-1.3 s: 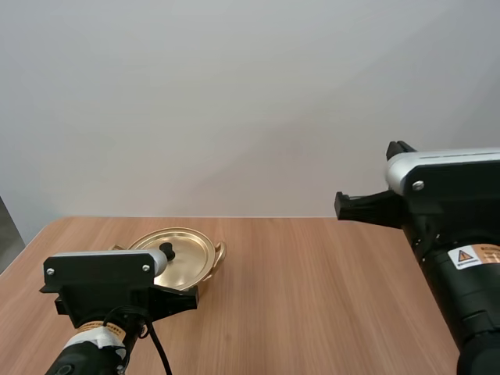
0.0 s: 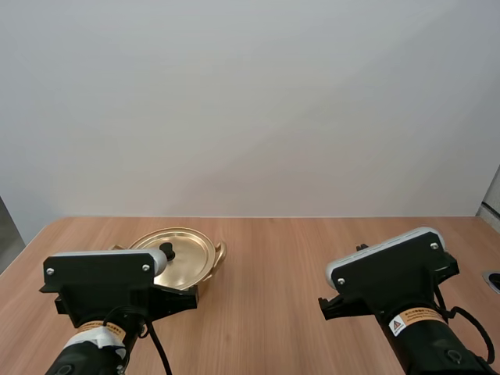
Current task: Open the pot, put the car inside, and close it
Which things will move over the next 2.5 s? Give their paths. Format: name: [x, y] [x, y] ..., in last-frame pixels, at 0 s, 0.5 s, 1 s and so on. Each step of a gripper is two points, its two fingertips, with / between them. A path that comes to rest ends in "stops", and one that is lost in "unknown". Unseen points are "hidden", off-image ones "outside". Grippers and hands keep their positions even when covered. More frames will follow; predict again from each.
robot's right gripper: [366, 243]/[366, 243] [362, 277]/[362, 277] [362, 277]/[362, 277] [360, 277]/[360, 277] stops

